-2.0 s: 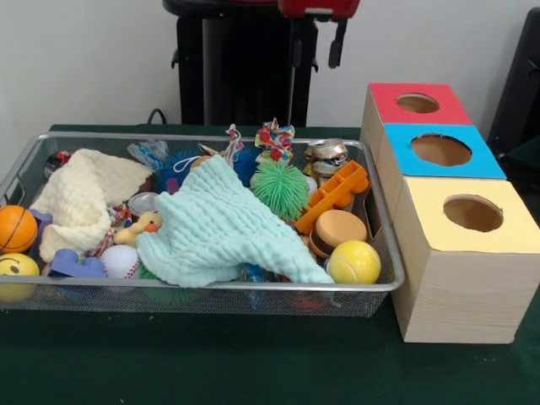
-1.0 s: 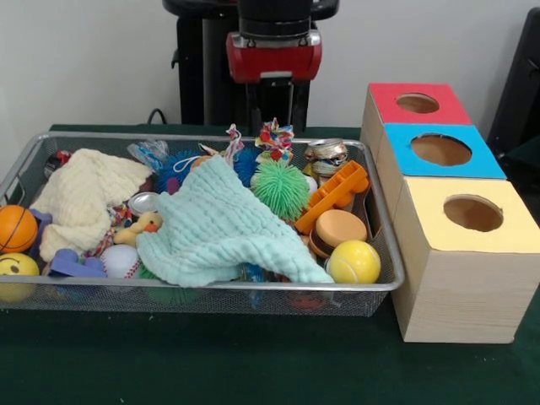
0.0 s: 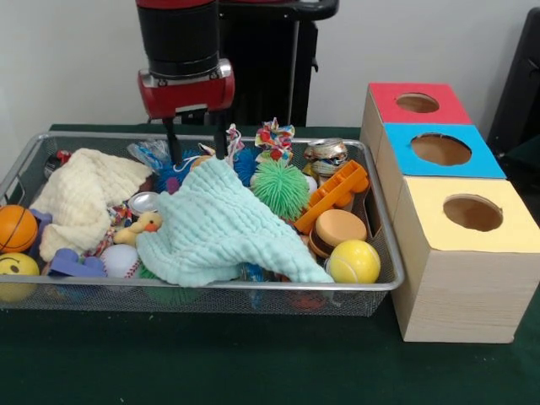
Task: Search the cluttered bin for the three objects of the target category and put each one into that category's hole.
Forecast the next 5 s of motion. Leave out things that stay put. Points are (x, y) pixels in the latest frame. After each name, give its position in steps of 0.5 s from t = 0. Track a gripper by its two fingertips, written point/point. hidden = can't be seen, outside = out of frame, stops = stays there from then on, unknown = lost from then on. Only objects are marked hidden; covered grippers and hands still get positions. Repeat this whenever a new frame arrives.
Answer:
purple toy block: (77, 268) (77, 268) (77, 268) (77, 268) (77, 268) (77, 268) (77, 268) (77, 268) (79, 268) (85, 270) (93, 273)
gripper: (216, 158)/(184, 164) (201, 177)/(173, 188) (178, 187)/(152, 201) (145, 186)/(121, 202) (144, 206)/(124, 224) (151, 215)/(137, 233) (146, 221)/(133, 239) (147, 225)/(136, 244) (148, 226)/(137, 246) (152, 222)/(142, 243) (158, 213)/(150, 235)

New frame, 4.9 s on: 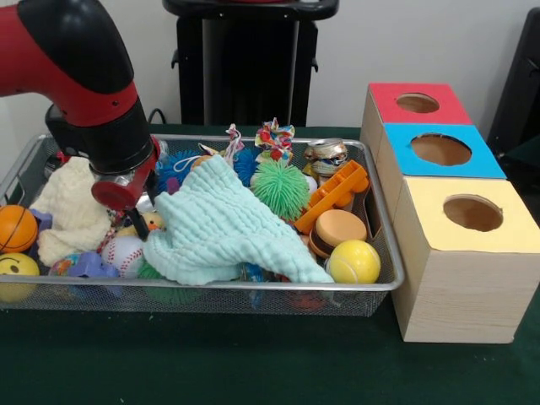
gripper: (158, 215)/(150, 236) (149, 217)/(141, 239) (145, 221)/(137, 243) (150, 224)/(141, 245) (143, 217)/(133, 239) (136, 210)/(126, 232) (141, 211)/(131, 233) (146, 212)/(136, 234) (157, 216)/(148, 238) (162, 224)/(152, 246) (162, 236)/(161, 240)

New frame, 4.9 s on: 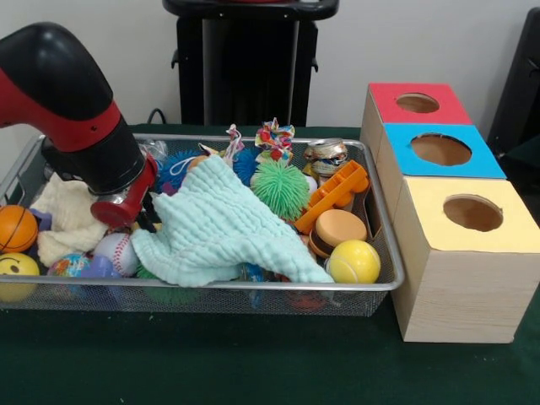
yellow plush duck: (149, 233) (149, 232) (152, 222) (167, 187) (207, 150) (286, 137) (359, 112) (382, 87) (398, 84) (418, 84) (420, 97)
gripper: (163, 234)/(160, 242) (161, 238)/(161, 238) (159, 234)/(159, 235) (171, 184)/(171, 184) (204, 144)/(204, 145) (293, 134)/(293, 134) (385, 109)/(385, 109) (391, 83)/(390, 83) (397, 78)/(397, 78) (424, 79)/(424, 79) (430, 95)/(430, 95)

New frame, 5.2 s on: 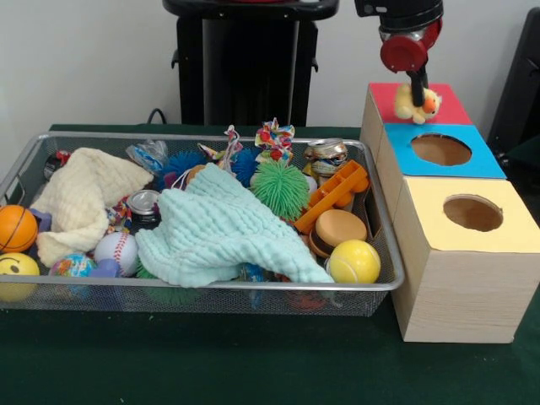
yellow plush duck: (417, 103) (408, 106) (410, 106) (418, 104) (431, 100) (428, 100) (423, 100) (412, 102) (409, 113) stops
gripper: (424, 100)/(424, 100) (411, 105)/(411, 105) (412, 105)/(411, 106) (421, 103)/(421, 103) (435, 99)/(434, 99) (430, 100)/(429, 100) (424, 100)/(424, 100) (411, 104)/(411, 104) (407, 118)/(407, 118) (405, 116)/(405, 116) (406, 109)/(405, 109)

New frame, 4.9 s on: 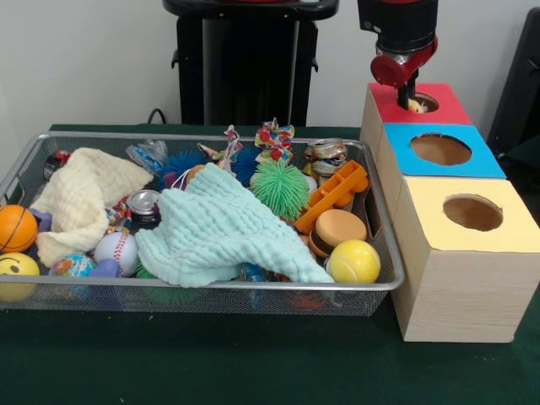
gripper: (406, 110)/(405, 110) (406, 108)/(406, 108) (406, 107)/(405, 107) (406, 106)/(406, 106) (406, 104)/(406, 105) (406, 100)/(406, 101) (413, 89)/(401, 101) (406, 82)/(393, 95) (398, 81)/(393, 86) (385, 84)/(385, 84) (358, 83)/(339, 95)

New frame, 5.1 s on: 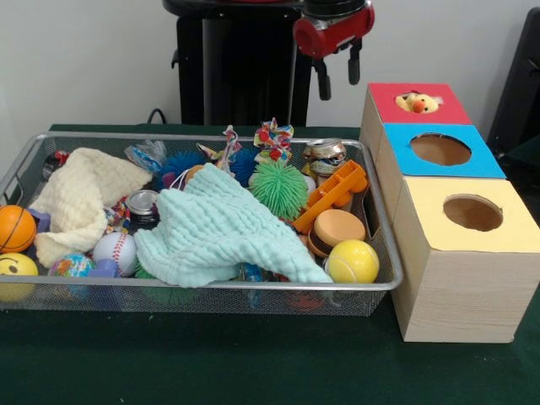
gripper: (353, 84)/(334, 96) (322, 97)/(303, 110) (302, 119)/(280, 130) (275, 136)/(249, 146) (243, 170)/(214, 178) (255, 212)/(228, 222) (281, 230)/(258, 243) (290, 235)/(269, 248) (306, 238)/(288, 251) (306, 241)/(288, 255) (290, 253)/(270, 267)

